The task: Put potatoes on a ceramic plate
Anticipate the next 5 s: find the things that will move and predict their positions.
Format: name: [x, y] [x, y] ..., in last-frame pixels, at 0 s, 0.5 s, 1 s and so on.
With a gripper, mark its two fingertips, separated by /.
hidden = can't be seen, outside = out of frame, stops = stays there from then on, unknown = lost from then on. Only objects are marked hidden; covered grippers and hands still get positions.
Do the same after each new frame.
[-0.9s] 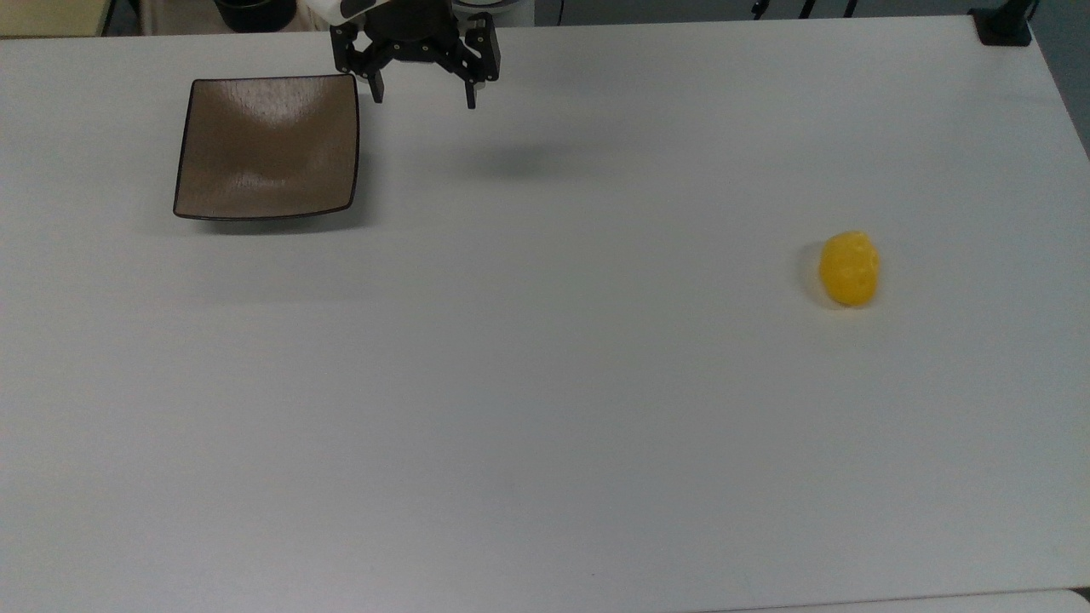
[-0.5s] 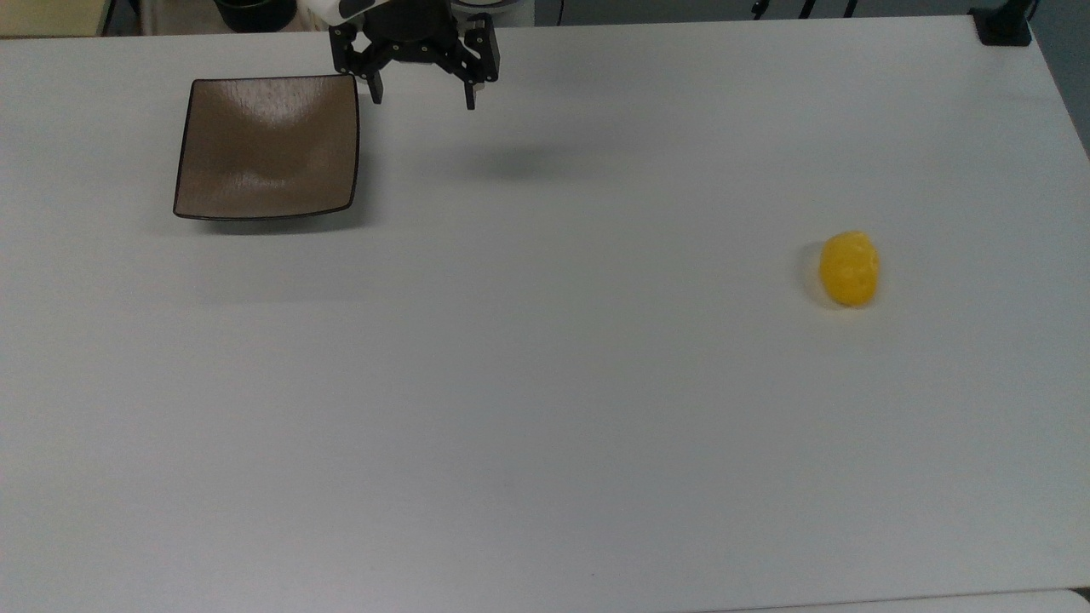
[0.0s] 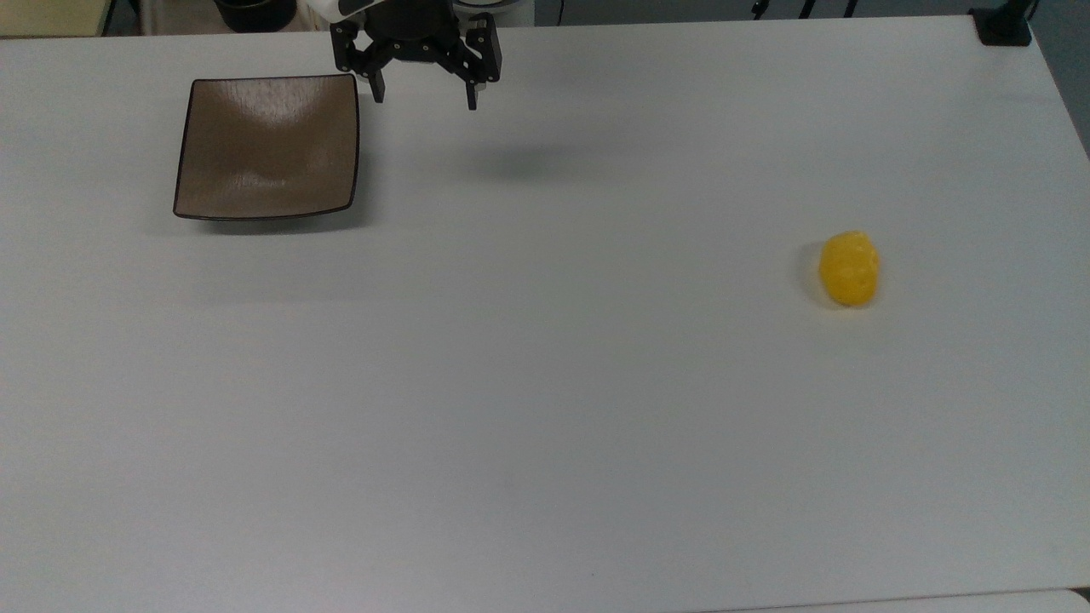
yellow potato: [850, 269] [850, 269] [850, 269] [850, 269] [850, 269] [850, 269] [855, 272] [857, 262] [780, 220] [643, 170] [462, 149]
gripper: [384, 96]/[469, 102] [438, 94]/[521, 106] [614, 133]/[703, 141] [776, 219]/[863, 217] [820, 238]/[901, 236] [822, 254]/[900, 252] [826, 270]/[887, 268] [835, 271]/[894, 270] [752, 226]/[809, 225] [623, 164]/[678, 163] [429, 145]/[485, 144]

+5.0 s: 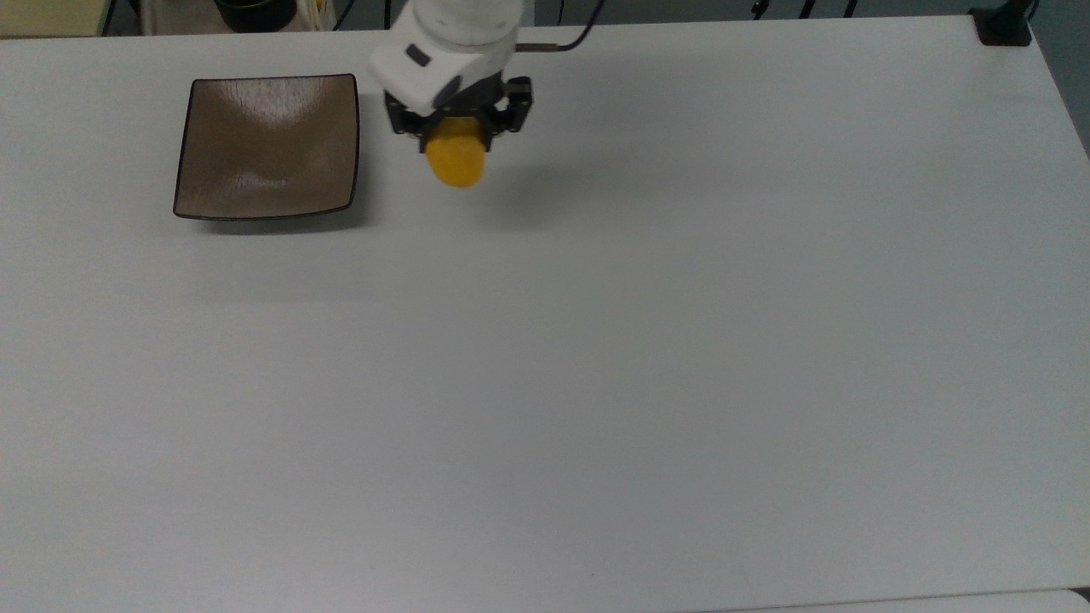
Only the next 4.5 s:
yellow potato: [455, 148] [306, 130] [286, 146] [297, 148] [285, 149] [290, 151] stops
gripper: [420, 145]/[477, 144] [280, 124]/[336, 125] [254, 140]/[328, 141] [234, 127]/[315, 133] [326, 88]/[413, 94] [456, 91]/[543, 94] [470, 92]/[557, 93] [455, 92]/[542, 94] [443, 92]/[530, 95] [429, 92]/[516, 96]

